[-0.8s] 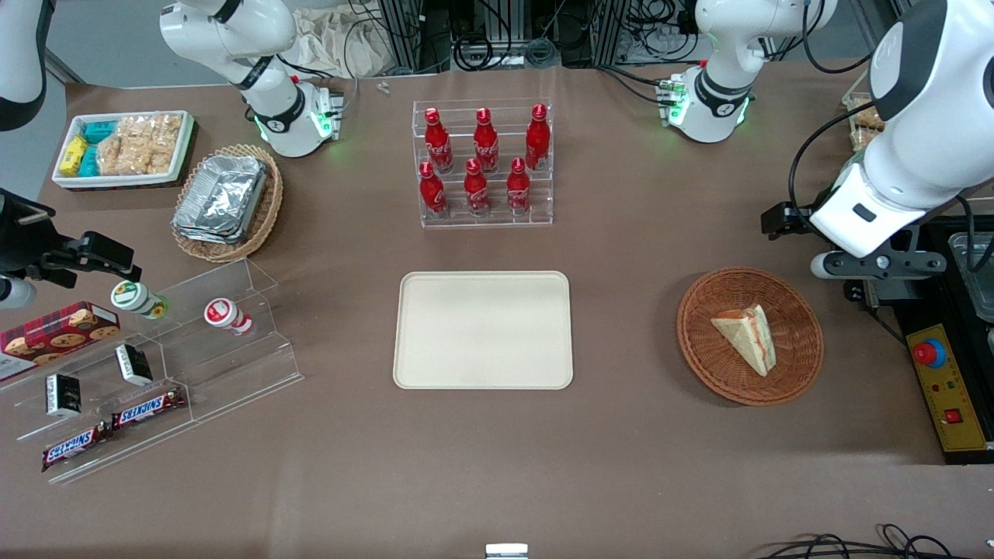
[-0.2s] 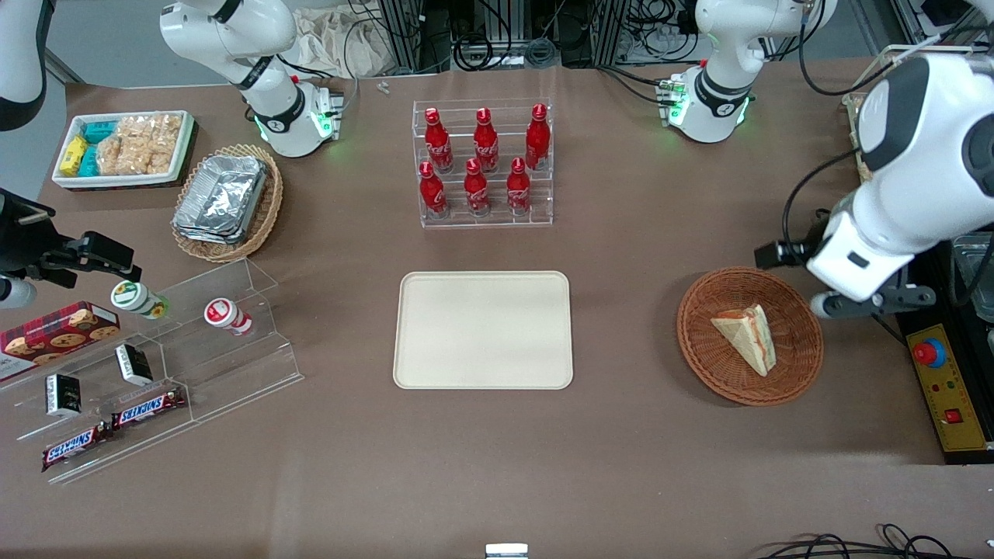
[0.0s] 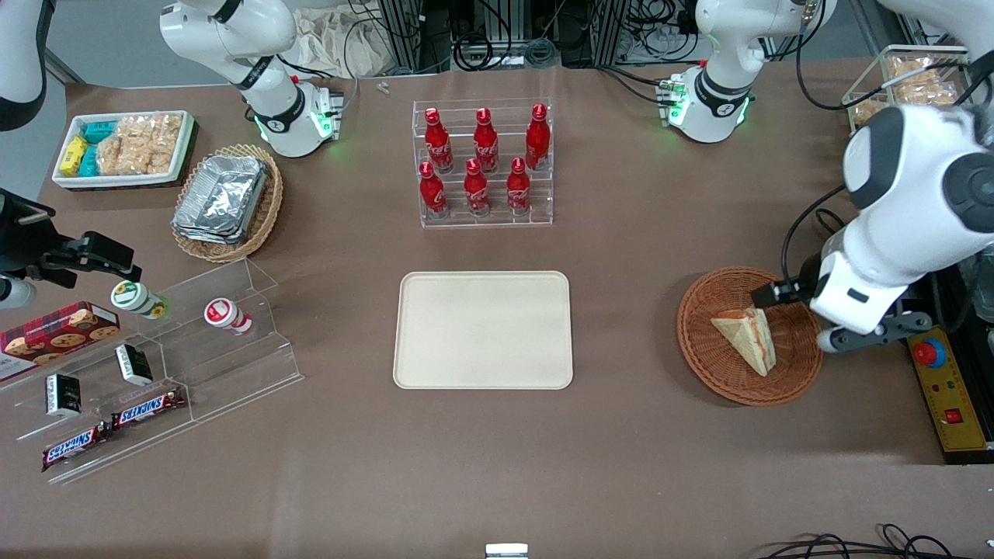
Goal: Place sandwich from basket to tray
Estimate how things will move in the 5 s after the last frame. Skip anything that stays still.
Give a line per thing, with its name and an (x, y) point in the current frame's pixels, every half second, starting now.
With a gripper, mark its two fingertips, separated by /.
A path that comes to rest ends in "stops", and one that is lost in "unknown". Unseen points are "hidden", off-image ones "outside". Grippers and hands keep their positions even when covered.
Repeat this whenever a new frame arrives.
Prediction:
triangular sandwich: (749, 335) (749, 335) (749, 335) (749, 335) (748, 336) (748, 335) (760, 300) (712, 276) hidden hidden hidden
gripper: (763, 310)/(816, 298) (735, 341)/(777, 321) (735, 352)/(773, 328) (740, 351)/(776, 328) (737, 346)/(770, 325) (742, 344)/(756, 335) (769, 316)/(778, 312) (727, 257)/(739, 255) (601, 287)/(611, 287) (556, 304)/(565, 305) (547, 308)/(565, 311)

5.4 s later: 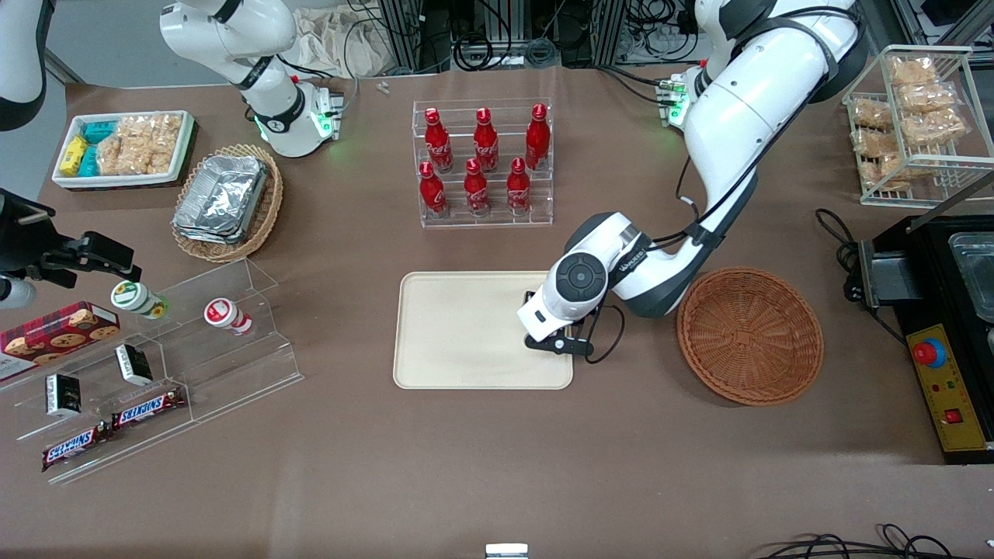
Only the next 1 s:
gripper: (537, 311)/(577, 316) (579, 309)/(629, 308) (677, 303)/(733, 299)

